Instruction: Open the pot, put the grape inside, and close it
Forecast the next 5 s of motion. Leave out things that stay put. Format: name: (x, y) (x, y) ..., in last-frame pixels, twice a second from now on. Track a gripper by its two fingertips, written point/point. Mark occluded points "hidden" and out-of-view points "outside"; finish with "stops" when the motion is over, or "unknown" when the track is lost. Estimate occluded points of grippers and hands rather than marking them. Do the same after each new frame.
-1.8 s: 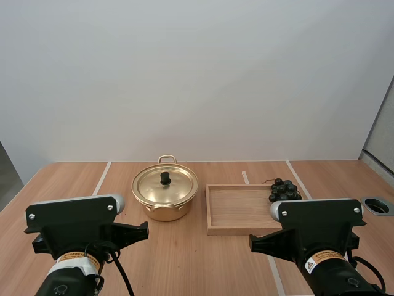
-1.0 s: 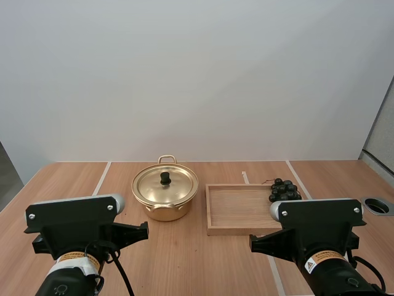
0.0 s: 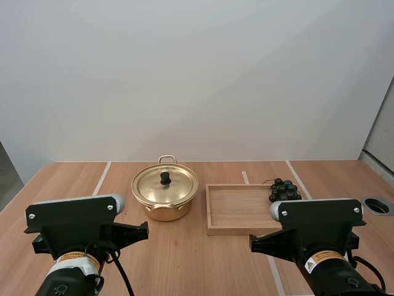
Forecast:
robot's left gripper: (107, 211)/(107, 211) (107, 211)/(107, 211) (108, 210)/(108, 210) (98, 161)/(98, 161) (74, 124)/(74, 124) (109, 121)/(109, 121) (122, 101)/(122, 101) (104, 87)/(139, 98) (138, 123)/(167, 131) (149, 151)/(174, 157) (157, 162)/(179, 173)
robot's right gripper: (287, 220)/(287, 220) (286, 220)/(286, 220) (279, 219)/(279, 219) (290, 170)/(290, 170) (284, 129)/(284, 129) (285, 107)/(285, 107) (289, 106)/(289, 106) (275, 103)/(314, 98) (273, 118)/(310, 112) (273, 129)/(307, 122) (273, 129)/(307, 122)

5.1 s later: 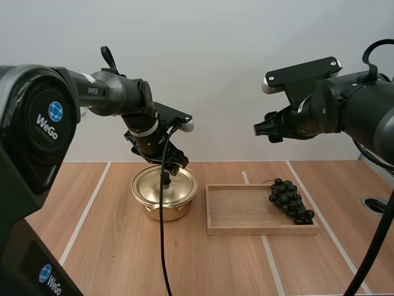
gold pot lid with black knob: (165, 184) (165, 184) (165, 184) (163, 162) (162, 139) (155, 82) (149, 41) (147, 32) (147, 30) (142, 13) hidden
bunch of dark grapes: (291, 201) (291, 201) (291, 201) (291, 201) (291, 201) (291, 201) (291, 201) (291, 201) (291, 201) (293, 168) (272, 127)
robot's left gripper: (155, 161)/(177, 172) (155, 171)/(177, 182) (159, 171)/(174, 179) (162, 172)/(170, 176) (161, 140)/(170, 144) (151, 60)/(162, 66) (143, 19)/(156, 26) (141, 15)/(155, 22) (140, 10)/(153, 17) (138, 6)/(152, 13) outside
robot's right gripper: (273, 129)/(307, 122) (273, 129)/(307, 122) (273, 129)/(307, 122) (274, 132)/(308, 125) (270, 162)/(301, 154) (276, 180)/(305, 171) (277, 199)/(304, 191) (276, 213)/(302, 205) (282, 212)/(296, 207) (283, 192)/(297, 187) (286, 125)/(303, 120)

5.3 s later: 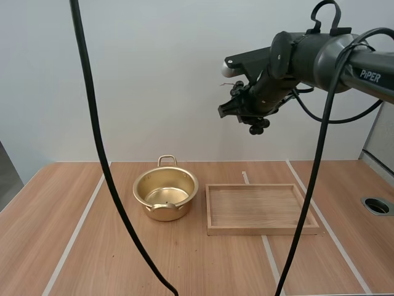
bunch of dark grapes: (249, 107) (205, 128) (162, 149) (165, 168) (166, 179) (165, 185) (164, 187) (163, 188) stops
robot's right gripper: (240, 118)/(255, 114) (184, 132)/(198, 126) (159, 164)/(171, 156) (161, 183)/(173, 174) (163, 193)/(174, 184) (164, 203)/(175, 195) (165, 207)/(175, 199) (161, 208)/(179, 193) (160, 207)/(179, 190) (149, 168)/(170, 151) (205, 130)/(227, 113)

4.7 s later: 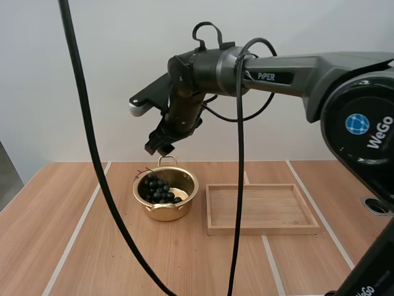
gold pot lid with black knob: hidden hidden (138, 22) (152, 78) (156, 126) (158, 153) (160, 168) (161, 174) (162, 180) (163, 183) (164, 184)
robot's left gripper: outside outside outside (148, 71)/(160, 75) (152, 104)/(163, 108) (157, 141)/(167, 145) (159, 156)/(168, 159) (160, 164)/(169, 167) (161, 167)/(170, 170) (163, 173)/(172, 176) (156, 171)/(178, 179)
robot's right gripper: (164, 151)/(185, 133) (236, 122)/(261, 107) (277, 113)/(279, 113) (276, 96)/(276, 96) (275, 91)/(275, 91) (267, 93)/(267, 93) stops

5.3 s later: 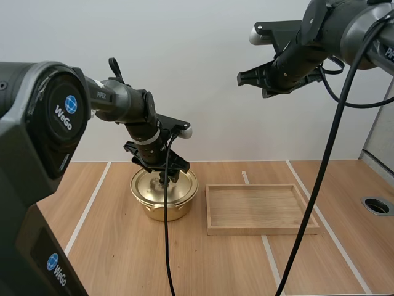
robot's left gripper: (154, 171)/(178, 179) (147, 97)/(173, 109) (138, 38)/(147, 42) (139, 23)/(139, 23) (123, 56)/(123, 56) (114, 108)/(114, 108) (99, 156)/(99, 156) (80, 164)/(81, 164) (112, 193)/(112, 193) (101, 212)/(101, 212) (100, 213)/(101, 213)
robot's right gripper: (266, 93)/(266, 93) (266, 93)/(266, 93) (266, 93)/(266, 93) (261, 92)/(261, 92) (257, 90)/(257, 90) (272, 118)/(272, 118) (281, 160)/(281, 160) (281, 168)/(281, 168) (282, 185)/(282, 185) (280, 201)/(280, 201) (279, 212)/(279, 212)

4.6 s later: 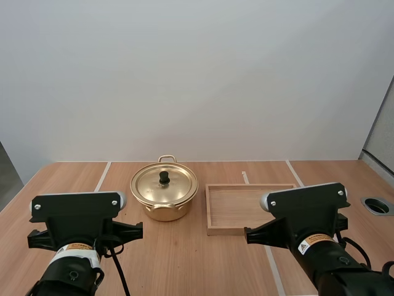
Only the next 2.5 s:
robot's left gripper: (100, 213)/(101, 213) (100, 213)/(101, 213) (95, 199)/(95, 199) (97, 199)/(97, 199) (118, 212)/(118, 212) (118, 212)/(119, 212)
robot's right gripper: (279, 209)/(279, 209) (279, 211)/(279, 211) (285, 194)/(285, 194) (285, 194)/(285, 194) (281, 213)/(281, 213) (280, 220)/(280, 220)

